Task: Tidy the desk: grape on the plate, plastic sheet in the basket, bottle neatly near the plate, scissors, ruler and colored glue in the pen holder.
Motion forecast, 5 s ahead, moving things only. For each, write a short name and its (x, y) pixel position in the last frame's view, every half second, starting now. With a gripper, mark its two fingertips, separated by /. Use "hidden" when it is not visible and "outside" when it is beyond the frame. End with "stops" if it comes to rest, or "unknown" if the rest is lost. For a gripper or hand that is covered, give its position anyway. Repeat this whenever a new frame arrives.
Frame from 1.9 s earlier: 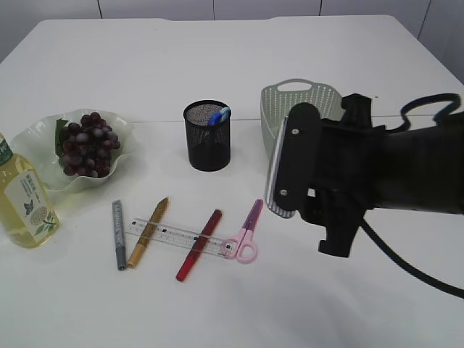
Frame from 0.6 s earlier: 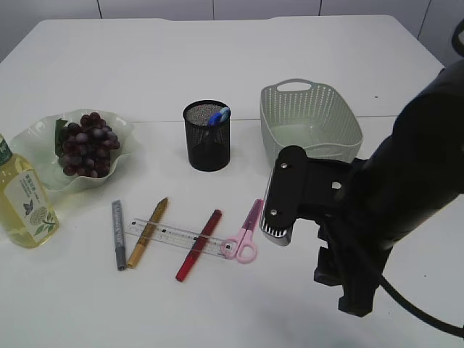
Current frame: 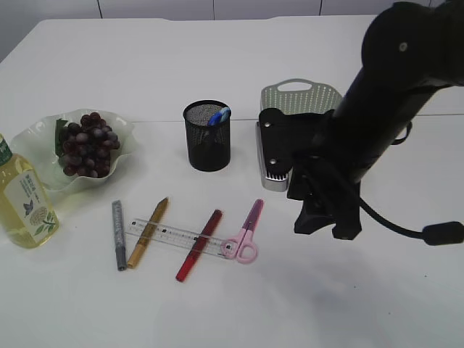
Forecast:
robot's right gripper: (299, 230)/(291, 201) (279, 216)/(267, 190) (279, 213)/(259, 192) (269, 206)/(248, 188) (270, 213)/(247, 198) (262, 222)/(239, 207) (258, 233)/(235, 220) (259, 236)/(236, 224) (259, 237)/(237, 226) (263, 237)/(242, 227) (263, 236)/(248, 228)

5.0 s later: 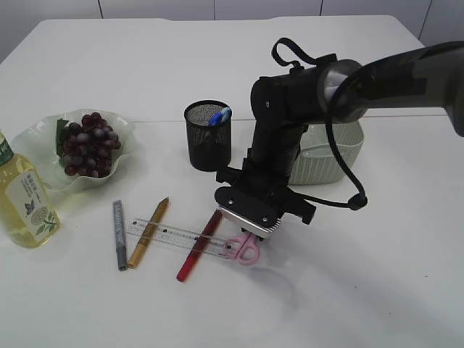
pink scissors: (247, 236) (249, 237) (252, 238) (263, 240) (265, 224) (246, 192) (222, 136) (207, 88) (192, 41) (190, 62) (196, 101)
robot's right gripper: (263, 236)/(248, 228) (262, 235)/(253, 231) (263, 235)/(254, 231) (273, 237)/(264, 232) (274, 222)/(265, 218) (255, 189)/(247, 182) (222, 130)/(218, 120) (201, 39)/(205, 32) (192, 45)/(198, 40) (191, 73)/(196, 70) (188, 87)/(195, 81)

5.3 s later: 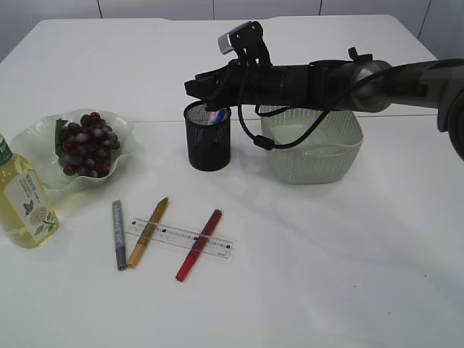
clear plastic ruler: (180, 238) (180, 238) (180, 238) (180, 238) (180, 238) (180, 238) (180, 238) (180, 238) (180, 238) (177, 236) (179, 182)
robot's right gripper: (187, 87)/(196, 81) (181, 13)/(192, 11) (190, 46)/(199, 40) (161, 138)/(172, 121) (166, 205)/(176, 185) (163, 238)/(173, 217) (161, 238)/(172, 213) (162, 247)/(174, 222) (164, 252)/(176, 228) (166, 250)/(174, 234) (153, 191)/(164, 179)

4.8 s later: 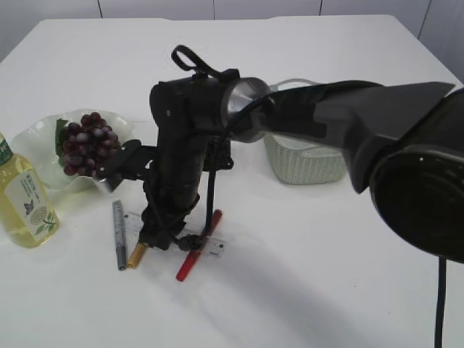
clear plastic ruler: (174, 234) (184, 125) (206, 52) (203, 58) (201, 64) (198, 69) (194, 73) (194, 78) (191, 111) (194, 119) (194, 120)
robot's right gripper: (158, 241)/(167, 226) (170, 125)/(180, 119) (184, 41)/(192, 37) (177, 41)/(186, 37) (181, 65)/(189, 61) (185, 64)/(194, 60) (184, 70)/(192, 66) (185, 70)/(194, 65) (184, 70)/(194, 64) (181, 54)/(192, 56) (187, 27)/(201, 30)

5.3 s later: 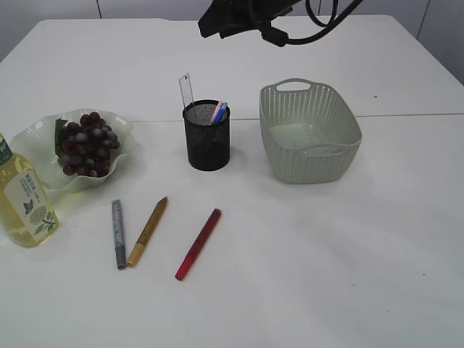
robot's right gripper: (202, 25)/(218, 26) (188, 41)/(210, 40) (207, 125)/(229, 120) (227, 172)/(245, 162) (231, 194)/(240, 179) (224, 215)/(213, 197) (201, 236)/(186, 219) (198, 237)/(183, 220) (198, 244)/(183, 228) (209, 250)/(193, 236) (208, 248)/(193, 234)

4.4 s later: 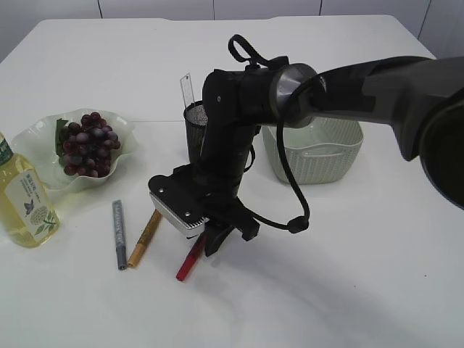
red glue pen: (199, 245) (199, 246) (200, 246) (201, 247) (201, 204) (191, 137) (177, 73) (183, 74) (189, 74) (196, 95) (203, 134)
robot's right gripper: (208, 251)/(192, 236) (208, 248)/(193, 233) (207, 246)/(196, 235) (207, 243)/(204, 239) (201, 219)/(198, 216) (202, 130)/(201, 126) (176, 72)/(177, 69) (173, 51)/(175, 49) (191, 70)/(193, 69) (192, 77)/(195, 74) (190, 77)/(195, 72)

